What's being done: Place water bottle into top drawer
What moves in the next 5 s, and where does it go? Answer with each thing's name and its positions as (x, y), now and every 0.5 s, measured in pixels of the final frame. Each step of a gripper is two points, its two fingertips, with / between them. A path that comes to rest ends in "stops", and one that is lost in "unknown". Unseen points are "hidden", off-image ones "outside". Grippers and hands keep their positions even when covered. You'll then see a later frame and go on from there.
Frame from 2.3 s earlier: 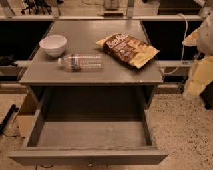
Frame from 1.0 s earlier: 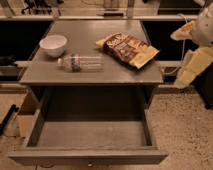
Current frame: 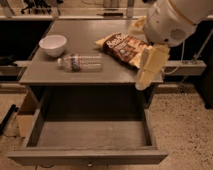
robot gripper: (140, 88)/(129, 32) (132, 87)/(122, 34) (123, 87)/(115, 36) (122, 84)/(114, 35) (123, 77)/(113, 34) (114, 69)/(105, 29) (98, 67)/(86, 26) (99, 67)/(88, 24) (104, 69)/(94, 26) (107, 63)/(96, 23) (112, 58)/(103, 22)

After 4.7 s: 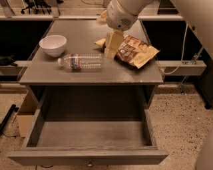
robot gripper: (108, 61)/(97, 22) (115, 57)/(106, 22) (113, 57)/(106, 24) (101, 63)/(94, 30) (94, 66)/(85, 35) (91, 69)/(83, 38) (91, 70)/(84, 41) (93, 74)/(86, 45) (92, 73)/(87, 51) (90, 70)/(86, 55) (90, 69)/(86, 55)

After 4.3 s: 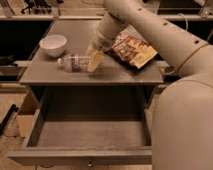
clear plastic water bottle: (81, 62) (81, 62) (81, 63) (82, 63) (90, 64) (102, 69) (109, 75) (115, 83) (121, 93) (129, 98) (125, 103)
robot gripper: (90, 70)/(87, 55) (90, 70)/(86, 55) (90, 69)/(86, 56) (90, 68)/(87, 56) (99, 69)/(95, 56) (111, 75)/(107, 60) (119, 83)/(115, 66) (125, 92)/(121, 72) (131, 103)/(127, 83) (138, 111)/(136, 90) (133, 116)/(132, 96)

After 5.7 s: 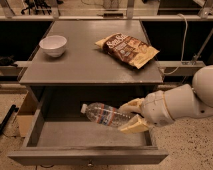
clear plastic water bottle: (111, 116) (102, 119) (94, 119) (90, 118) (90, 119) (95, 117) (101, 114) (99, 115) (92, 121) (94, 119) (94, 119)
robot gripper: (119, 129)/(119, 109) (109, 132)/(110, 113) (101, 131)/(102, 113) (96, 129)/(98, 112) (96, 129)/(98, 113) (101, 127)/(103, 112) (105, 124)/(108, 110) (103, 124)/(106, 111) (96, 130)/(99, 116) (98, 127)/(101, 114) (98, 127)/(101, 114)

